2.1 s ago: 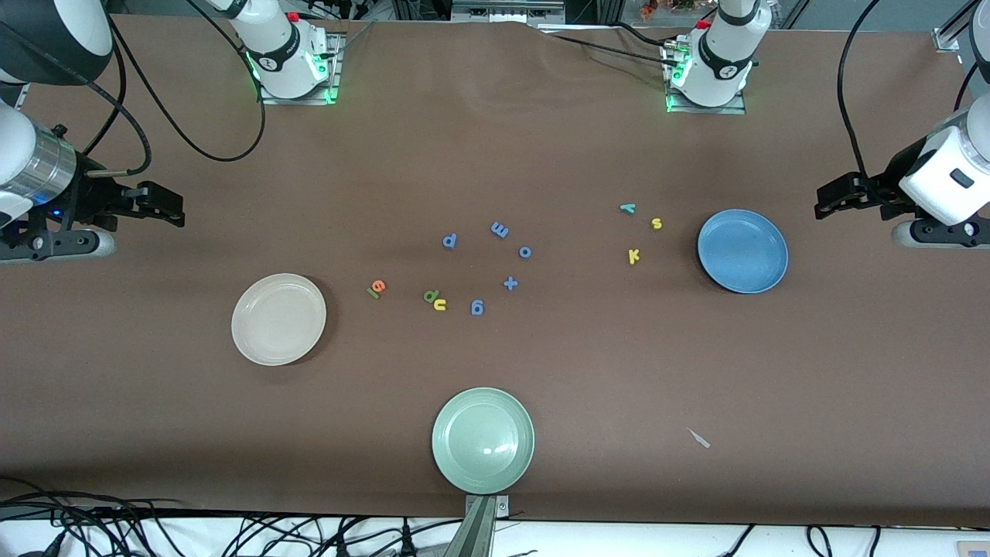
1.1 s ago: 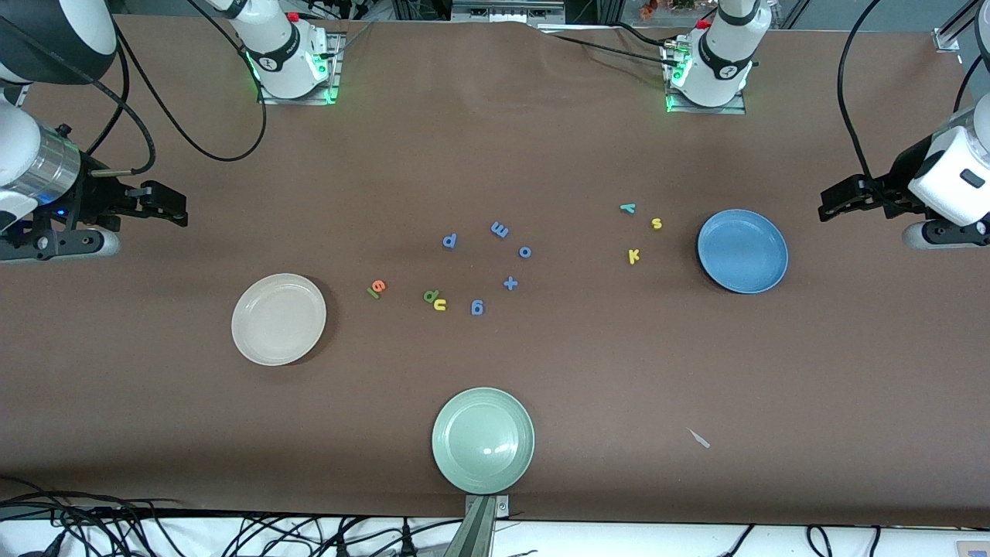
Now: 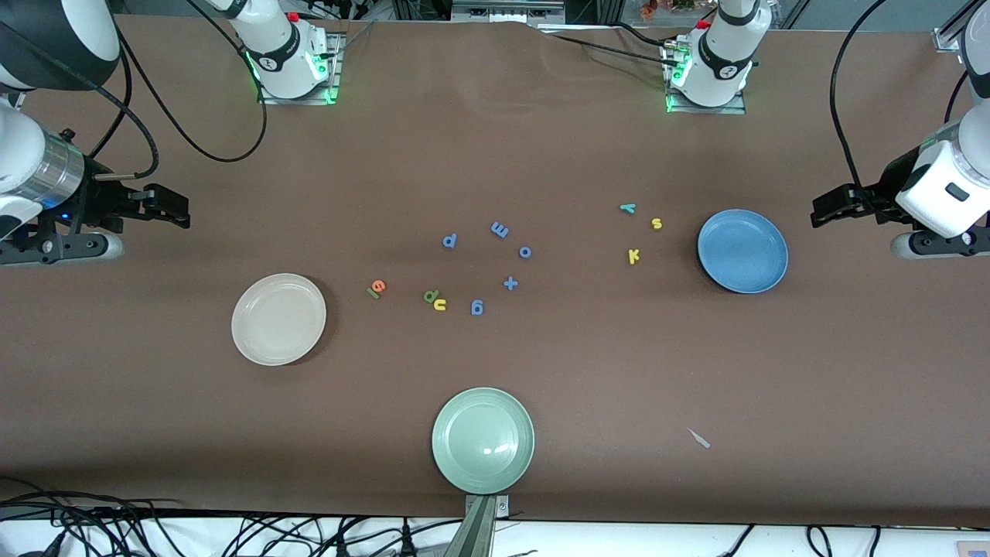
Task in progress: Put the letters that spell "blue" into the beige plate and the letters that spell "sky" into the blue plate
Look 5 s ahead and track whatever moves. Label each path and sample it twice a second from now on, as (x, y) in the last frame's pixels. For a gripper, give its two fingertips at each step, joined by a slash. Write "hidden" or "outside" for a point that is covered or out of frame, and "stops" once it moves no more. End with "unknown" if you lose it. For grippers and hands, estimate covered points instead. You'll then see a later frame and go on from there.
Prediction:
robot's left gripper: (815, 220)/(875, 217) (819, 223)/(879, 221) (819, 224)/(880, 223) (821, 224)/(881, 223) (822, 224)/(883, 223) (824, 224)/(885, 223) (825, 225)/(887, 224) (826, 225)/(887, 224) (825, 225)/(886, 224) (780, 241)/(837, 237) (700, 242)/(746, 235)
robot's right gripper: (125, 228)/(185, 223) (124, 228)/(185, 223) (124, 228)/(185, 223) (125, 228)/(185, 223) (127, 228)/(187, 224) (127, 228)/(187, 224) (129, 229)/(188, 224) (132, 229)/(191, 224) (198, 241)/(252, 239) (278, 256)/(324, 255) (325, 267)/(368, 270)

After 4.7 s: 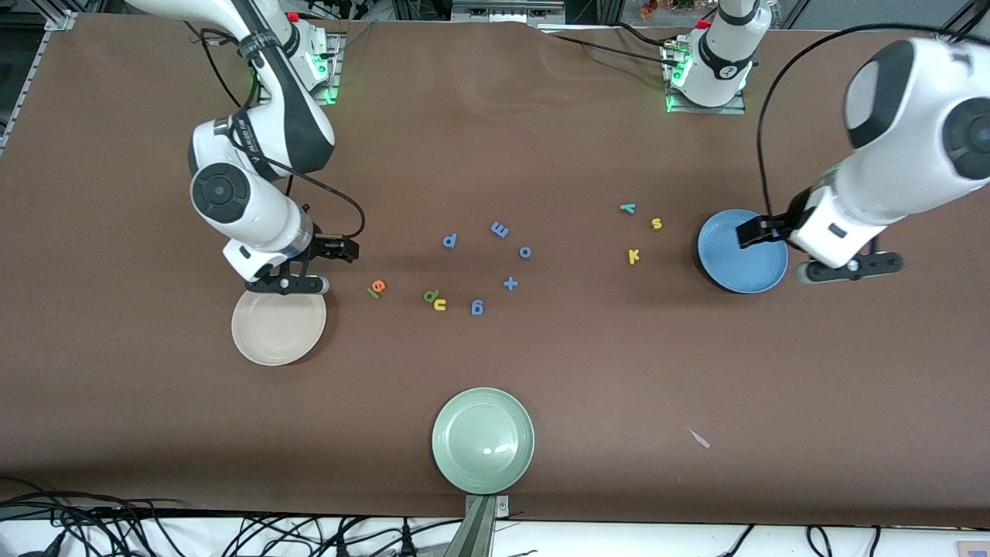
green letter l: (373, 292) (373, 292) (373, 292) (373, 292) (373, 292) (373, 297) (374, 359) (374, 388) (374, 388) hidden hidden
robot's left gripper: (743, 242)/(795, 236) (683, 233)/(726, 225) (654, 235)/(692, 225) (636, 235)/(670, 226) (635, 225)/(665, 219) (640, 225)/(666, 219) (645, 226)/(661, 222) (661, 230)/(670, 227) (713, 233)/(723, 230) (740, 238)/(750, 235) (721, 241)/(744, 235)
robot's right gripper: (303, 258)/(347, 259) (342, 270)/(383, 275) (345, 283)/(384, 289) (349, 285)/(386, 291) (352, 287)/(386, 293) (358, 290)/(383, 294) (368, 293)/(375, 294) (354, 304)/(377, 308) (352, 347)/(383, 353) (337, 369)/(366, 379) (350, 386)/(378, 397)

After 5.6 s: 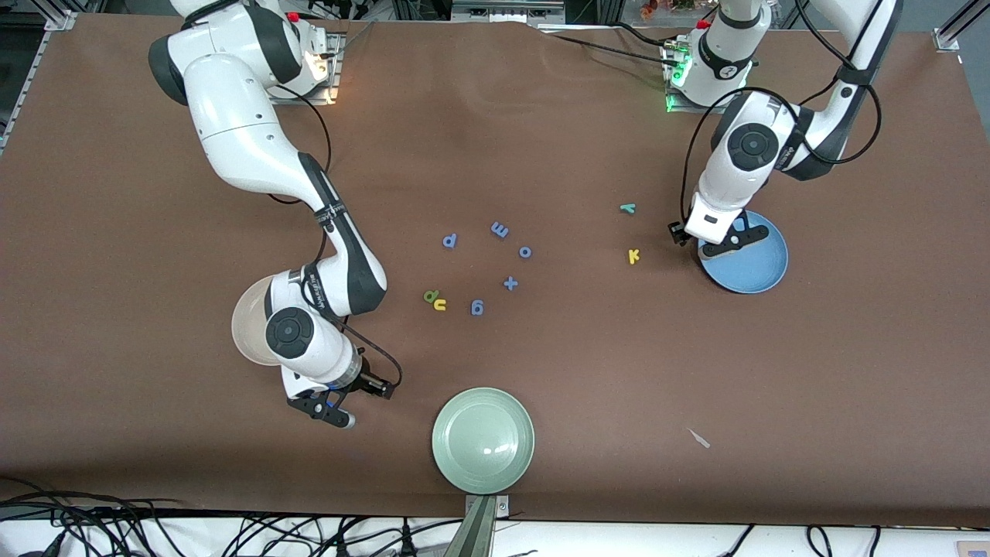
robot's left gripper: (681, 242)/(702, 235) (648, 251)/(670, 246) (627, 264)/(647, 261) (626, 261)/(646, 258) (630, 260)/(643, 258) (631, 260)/(640, 258) (672, 261)/(682, 258) (734, 260)/(744, 258) (722, 250)/(731, 249) (703, 249)/(731, 247) (664, 240)/(691, 233)
robot's right gripper: (359, 382)/(385, 393) (357, 382)/(381, 393) (359, 384)/(379, 393) (363, 386)/(374, 391) (368, 388)/(373, 390) (339, 369)/(345, 371) (293, 339)/(299, 340) (294, 307)/(300, 308) (292, 302)/(314, 307) (345, 283)/(368, 291) (360, 276)/(383, 286)

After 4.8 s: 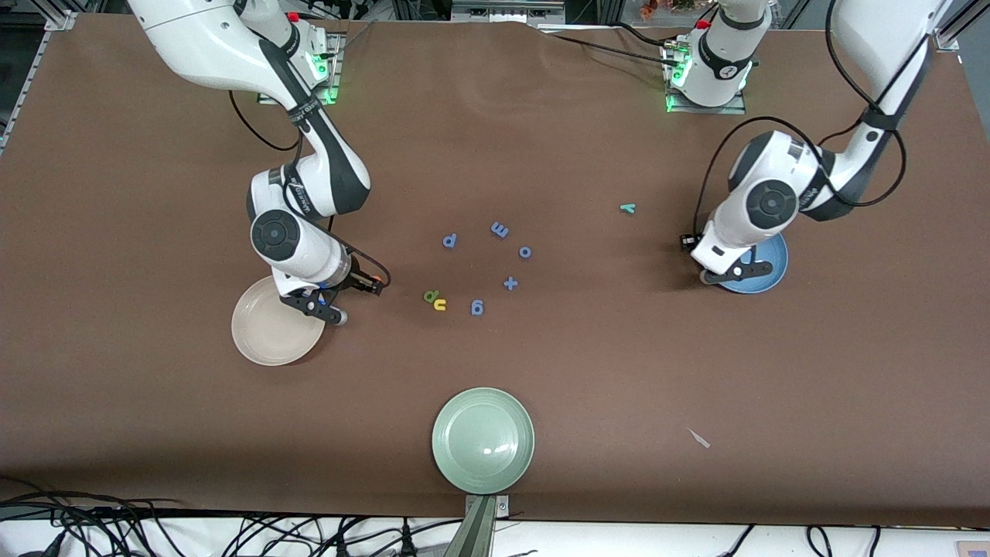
orange letter e: hidden (376, 282) (376, 282) hidden (360, 288) hidden (288, 306) hidden (288, 306) stops
robot's left gripper: (687, 247)/(715, 242) (648, 232)/(672, 222) (636, 226)/(655, 210) (616, 212)/(632, 195) (619, 211)/(632, 198) (624, 213)/(635, 200) (622, 215)/(633, 201) (624, 216)/(634, 204) (631, 220)/(637, 212) (692, 257)/(698, 249) (749, 263)/(756, 256)
robot's right gripper: (352, 280)/(375, 290) (367, 272)/(390, 282) (366, 273)/(390, 283) (368, 278)/(383, 284) (359, 284)/(370, 288) (288, 297)/(301, 300) (287, 298)/(317, 305) (359, 302)/(386, 315) (414, 275)/(438, 292) stops

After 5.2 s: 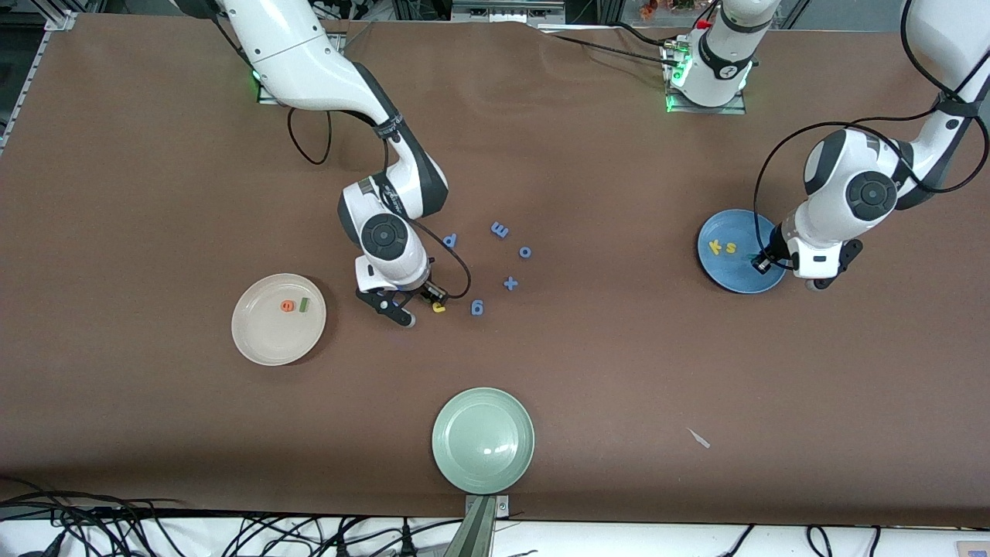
robot's left gripper: (755, 263)/(762, 255) (744, 274)/(767, 251) (767, 298)/(796, 270) (807, 302)/(846, 276) (863, 293)/(911, 268) (859, 286)/(904, 261) (853, 237)/(908, 219) (870, 201)/(923, 185) (854, 190)/(913, 178) (849, 187)/(910, 181) (842, 187)/(907, 186)
robot's right gripper: (410, 284)/(434, 299) (412, 285)/(434, 299) (418, 292)/(428, 297) (346, 295)/(357, 300) (288, 296)/(306, 299) (300, 292)/(334, 303) (374, 309)/(402, 327) (416, 308)/(436, 332) (429, 300)/(447, 325) (431, 303)/(445, 323) (436, 310)/(442, 318)

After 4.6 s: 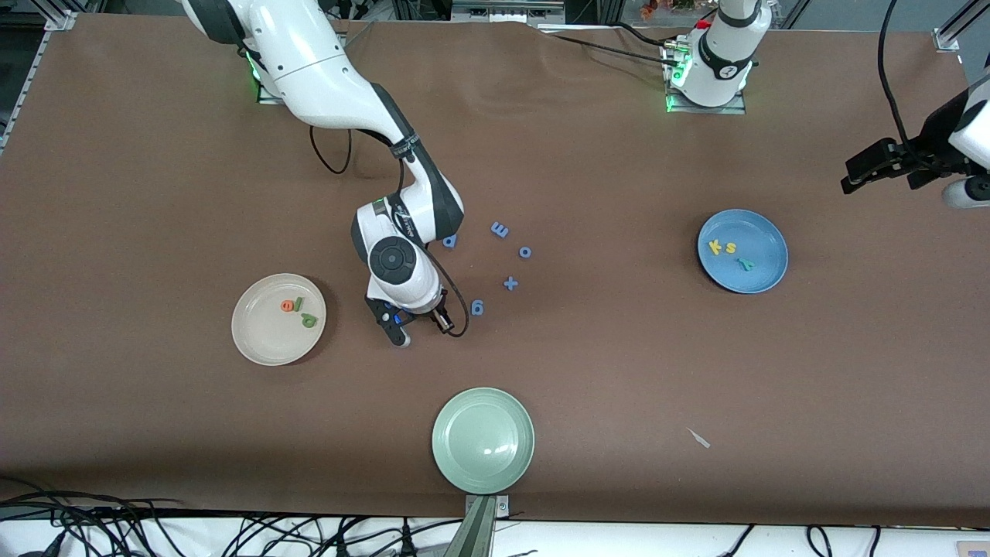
yellow letter u: hidden (442, 319) hidden hidden hidden hidden (288, 322) stops
robot's right gripper: (433, 304)/(445, 322) (436, 310)/(442, 318) (377, 311)/(386, 318) (276, 310)/(288, 314) (255, 309)/(287, 317) (245, 317)/(290, 328) (189, 282)/(241, 293) (130, 233)/(184, 236) (101, 187)/(157, 189) (90, 183)/(148, 185) (82, 186)/(141, 190)

